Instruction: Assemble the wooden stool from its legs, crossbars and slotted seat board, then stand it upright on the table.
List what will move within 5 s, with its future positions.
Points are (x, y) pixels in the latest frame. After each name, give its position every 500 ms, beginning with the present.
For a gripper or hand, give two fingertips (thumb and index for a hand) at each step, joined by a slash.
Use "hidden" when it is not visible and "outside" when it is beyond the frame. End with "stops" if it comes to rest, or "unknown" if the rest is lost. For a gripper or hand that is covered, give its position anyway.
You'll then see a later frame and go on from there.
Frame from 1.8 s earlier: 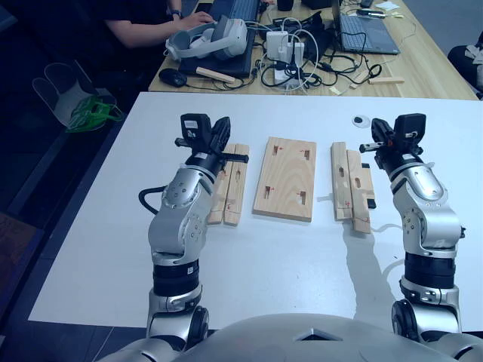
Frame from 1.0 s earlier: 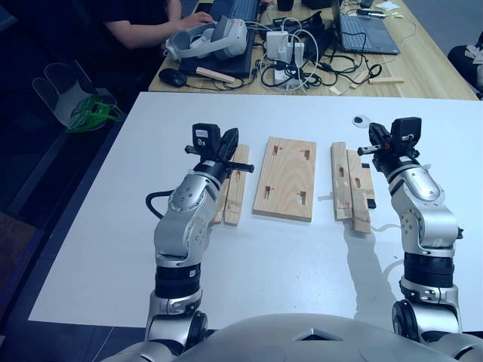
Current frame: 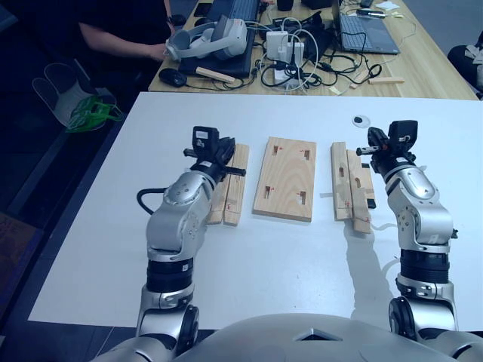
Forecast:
black-tipped wooden crossbar: hidden (209, 184) (209, 184) (207, 183) (204, 183) (216, 165) (248, 122) (280, 79) (304, 66) (325, 60) (344, 76)
left gripper: (229, 138)/(233, 139) (157, 178)/(192, 183) (168, 205)/(206, 212) (177, 199)/(205, 205) (187, 194)/(204, 198) (203, 173)/(214, 179) (230, 130)/(242, 142) (257, 88)/(271, 105) (252, 73)/(271, 95) (240, 66)/(264, 92) (226, 71)/(256, 92)
right gripper: (370, 127)/(374, 127) (372, 129)/(377, 129) (374, 132)/(378, 132) (378, 130)/(383, 130) (383, 127)/(388, 128) (374, 110)/(380, 110) (346, 71)/(354, 67) (317, 32)/(327, 25) (330, 23)/(340, 16) (352, 22)/(362, 15) (369, 43)/(378, 37)
hand on the left: (169, 48)/(175, 54) (168, 46)/(174, 53) (185, 4)/(192, 9) (191, 7)/(197, 13) (197, 10)/(202, 17) (200, 10)/(206, 17) (201, 6)/(207, 12) (202, 2)/(209, 6) (200, 2)/(207, 6) (198, 2)/(203, 8) (186, 13)/(192, 20)
hand on the right: (171, 35)/(176, 38) (168, 27)/(173, 32) (175, 11)/(183, 15) (186, 8)/(194, 10) (196, 5)/(205, 6) (202, 4)/(211, 3) outside outside outside outside outside

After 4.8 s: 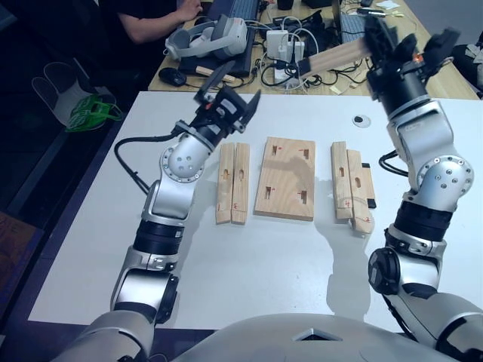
wooden leg marked 2: (358, 191) (359, 192) (360, 193) (362, 193) (366, 185) (368, 180) (368, 178) (368, 177) (370, 177) (374, 174) (378, 171)
black-tipped wooden crossbar: (338, 57) (354, 105) (370, 154) (375, 173) (376, 165) (377, 158) (378, 155) (376, 154) (374, 153) hidden hidden
black-tipped wooden crossbar: (368, 186) (369, 186) (370, 186) (371, 187) (378, 185) (382, 184) stops
left gripper: (232, 61)/(260, 90) (215, 85)/(248, 95) (198, 109)/(236, 99) (193, 120)/(233, 102) (195, 119)/(235, 102) (195, 118)/(236, 101) stops
right gripper: (366, 21)/(376, 15) (373, 75)/(382, 71) (380, 130)/(389, 127) (381, 150)/(390, 148) (379, 143)/(387, 140) (384, 95)/(403, 90) (383, 81)/(410, 77) (360, 131)/(385, 127) (344, 142)/(368, 134) (356, 153)/(375, 146) (367, 164)/(382, 159)
hand on the left: (196, 2)/(202, 8) (170, 30)/(177, 37) (145, 58)/(153, 65) (123, 72)/(130, 80) (113, 73)/(117, 81) (137, 68)/(140, 77) (160, 67)/(160, 75) (150, 70)/(151, 77) (142, 68)/(148, 74) (151, 67)/(154, 74) (160, 65)/(160, 73)
hand on the right: outside outside (172, 22)/(181, 23) (178, 30)/(189, 23) (180, 32)/(190, 25) outside outside outside (171, 23)/(180, 15) outside outside

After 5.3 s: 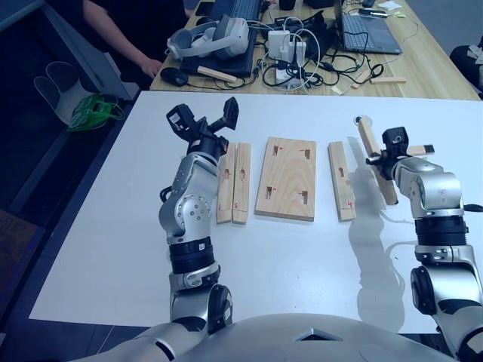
wooden leg marked 1: (226, 183) (226, 183) (226, 183) (226, 183) (226, 183) (226, 183) (223, 182) (217, 180) (212, 179) stops
wooden leg marked 2: (377, 161) (321, 108) (281, 100) (279, 99) (277, 99) (252, 75) (232, 68) (225, 83) (219, 98) (226, 119) (233, 134)
black-tipped wooden crossbar: (405, 152) (346, 68) (300, 54) (299, 53) (299, 55) (283, 41) (270, 48) (264, 75) (258, 103) (261, 128) (266, 147)
left gripper: (194, 115)/(233, 97) (198, 69)/(242, 50) (220, 72)/(264, 53) (228, 79)/(254, 67) (231, 81)/(249, 73) (208, 57)/(227, 44) (192, 48)/(211, 35) (190, 61)/(210, 52) (189, 73)/(208, 69) (203, 91)/(222, 90) (217, 105)/(234, 108)
right gripper: (368, 161)/(381, 155) (316, 114)/(320, 97) (278, 110)/(278, 90) (277, 110)/(276, 89) (274, 114)/(273, 91) (298, 162)/(297, 142) (315, 192)/(315, 179) (315, 194)/(316, 185) (315, 195)/(318, 192) (320, 199)/(322, 196) (322, 201)/(324, 198)
hand on the left: (162, 64)/(162, 72) (155, 65)/(157, 74) (148, 66)/(151, 74) (147, 66)/(151, 74) (147, 65)/(150, 73) (141, 63)/(139, 71) (146, 48)/(142, 56) (159, 26)/(161, 33) (172, 3)/(179, 9) (191, 3)/(199, 9) (201, 4)/(209, 9)
hand on the right: (187, 16)/(193, 13) (185, 19)/(193, 14) (185, 19)/(194, 14) (185, 18)/(194, 13) (185, 18)/(194, 13) outside outside outside (181, 24)/(188, 21) outside outside

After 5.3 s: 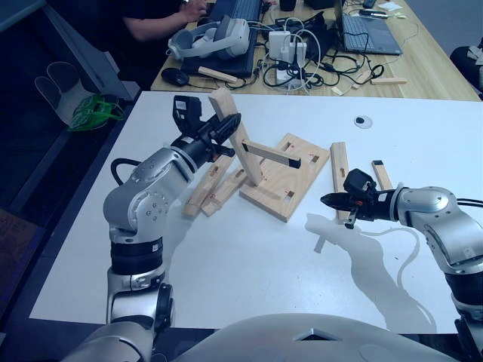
slotted wooden seat board: (285, 176) (279, 170) stops
wooden leg marked 1: (211, 179) (210, 179) (210, 179) (210, 179) (210, 179) (210, 178) (210, 175) (210, 160) (218, 81) (226, 2) (262, 4)
left gripper: (224, 111)/(241, 114) (222, 117)/(239, 118) (224, 114)/(246, 118) (210, 124)/(241, 132) (184, 171)/(218, 178) (178, 190)/(208, 197) (185, 191)/(205, 198) (192, 177)/(208, 182) (196, 88)/(221, 91) (201, 0)/(235, 0) (223, 8)/(254, 28)
right gripper: (320, 200)/(322, 197) (338, 142)/(341, 139) (348, 122)/(351, 119) (342, 138)/(345, 136) (341, 142)/(344, 139) (342, 141)/(345, 139) (346, 138)/(349, 136) (370, 103)/(375, 101) (356, 52)/(369, 51) (343, 0)/(362, 0) (356, 0)/(373, 0)

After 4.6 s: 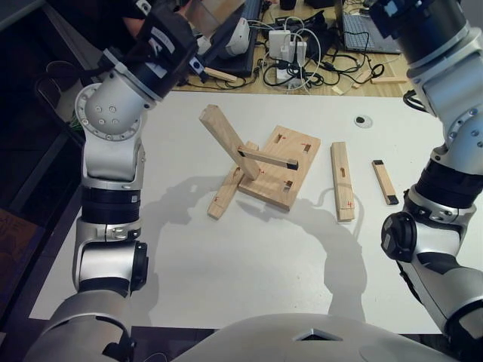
slotted wooden seat board: (280, 167) (280, 167) (280, 167) (280, 167) (280, 167) (280, 167) (281, 167) (283, 167) (285, 167) (289, 166) (292, 169)
wooden leg marked 1: (235, 2) (268, 4) (294, 6) (306, 2) (318, 38) (344, 54) (350, 121) (349, 138) (349, 138) (353, 138) (353, 140)
wooden leg marked 2: (232, 144) (232, 144) (232, 144) (232, 144) (232, 144) (232, 144) (246, 154) (256, 160) (265, 163) (281, 162) (295, 167)
black-tipped wooden crossbar: (268, 158) (268, 158) (268, 158) (268, 158) (268, 158) (268, 158) (285, 163) (294, 162) (301, 160) (313, 156) (323, 157)
left gripper: (211, 0)/(244, 6) (226, 10)/(256, 34) (240, 16)/(267, 54) (190, 3)/(255, 42) (165, 74)/(218, 92) (187, 99)/(229, 121) (218, 117)/(245, 149) (219, 122)/(247, 150) (213, 122)/(246, 146) (213, 120)/(247, 142) (220, 118)/(254, 139)
right gripper: (347, 0)/(366, 0) (358, 0)/(374, 0) (367, 0)/(382, 0) outside (352, 0)/(367, 0) (374, 7)/(387, 6) (367, 88)/(379, 85) (362, 108)/(373, 105) (360, 108)/(372, 105) (362, 111)/(373, 108) (359, 117)/(370, 112)
hand on the left: outside outside (198, 3)/(205, 8) (198, 3)/(204, 8) (199, 3)/(206, 9) (191, 1)/(198, 4) (178, 0)/(187, 1) (173, 1)/(181, 5) (172, 9)/(179, 16) (175, 37)/(182, 43) (171, 35)/(179, 41)
hand on the right: outside outside outside outside outside (192, 9)/(198, 4) (194, 8)/(201, 3) (194, 8)/(202, 2) (195, 8)/(202, 2) outside (183, 15)/(192, 12)

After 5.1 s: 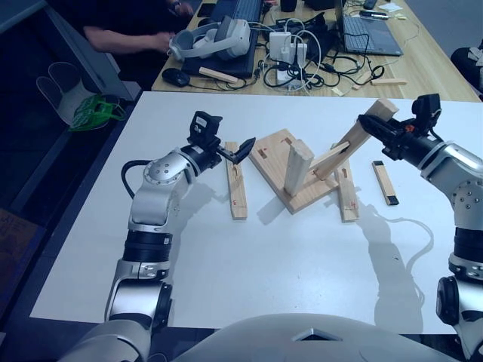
slotted wooden seat board: (293, 170) (296, 168) (294, 167) (292, 167) (290, 167) (291, 166) (294, 167) (296, 166) (299, 161) (300, 158) (303, 157)
wooden leg marked 2: (297, 167) (308, 164) (301, 163) (295, 163) (290, 164) (294, 162) (297, 164) (297, 165) (285, 154) (282, 150) (285, 149)
left gripper: (221, 118)/(255, 138) (229, 119)/(264, 140) (224, 114)/(260, 134) (182, 94)/(225, 100) (140, 75)/(189, 66) (144, 76)/(192, 66) (145, 76)/(193, 65) (149, 78)/(196, 70) (149, 86)/(195, 76) stops
right gripper: (358, 118)/(370, 112) (349, 137)/(367, 119) (378, 41)/(406, 40) (349, 80)/(364, 78) (319, 118)/(323, 115) (314, 86)/(318, 83) (305, 122)/(309, 118) outside (368, 68)/(373, 65) (324, 24)/(328, 24) (215, 121)/(217, 118)
hand on the left: (171, 35)/(178, 41) (168, 41)/(175, 48) (151, 0)/(158, 2) (174, 0)/(181, 1) (198, 0)/(205, 0) outside (201, 0)/(208, 2) outside outside outside outside
hand on the right: (183, 15)/(192, 12) (186, 25)/(192, 26) (186, 24)/(192, 26) (178, 27)/(180, 33) (171, 30)/(169, 39) (171, 30)/(169, 39) (170, 32)/(167, 42) (165, 29)/(164, 38) (166, 30)/(165, 40) (167, 29)/(166, 38) (171, 29)/(170, 38)

